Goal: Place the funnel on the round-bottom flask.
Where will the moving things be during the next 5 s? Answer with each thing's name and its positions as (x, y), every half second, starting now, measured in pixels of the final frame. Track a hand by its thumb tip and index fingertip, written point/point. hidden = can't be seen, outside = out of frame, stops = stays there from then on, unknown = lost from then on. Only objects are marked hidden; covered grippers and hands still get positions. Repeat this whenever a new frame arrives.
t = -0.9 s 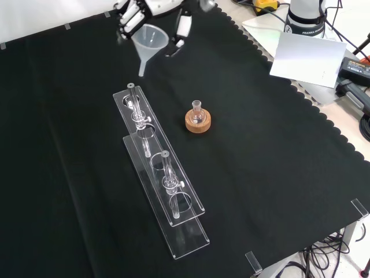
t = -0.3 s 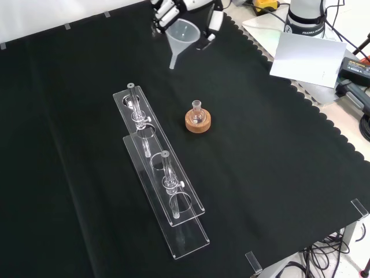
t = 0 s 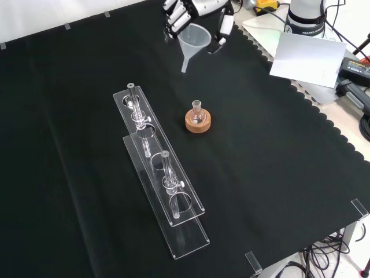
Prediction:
translucent plastic funnel: (193, 42) (199, 59) (200, 70) (200, 75) (200, 79) (200, 83) (199, 87) (198, 89) stops
white five-fingered robot hand: (210, 52)/(167, 40) (216, 69)/(175, 61) (216, 80)/(177, 73) (216, 84)/(177, 79) (216, 88)/(178, 83) (216, 92)/(177, 88) (215, 95)/(176, 92) (214, 97)/(176, 94) stops

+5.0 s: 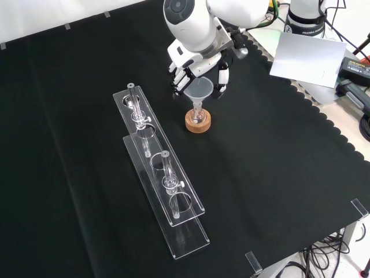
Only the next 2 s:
white five-fingered robot hand: (215, 98)/(175, 97) (217, 97)/(171, 96) (220, 91)/(169, 85) (219, 80)/(165, 70) (215, 69)/(160, 58)

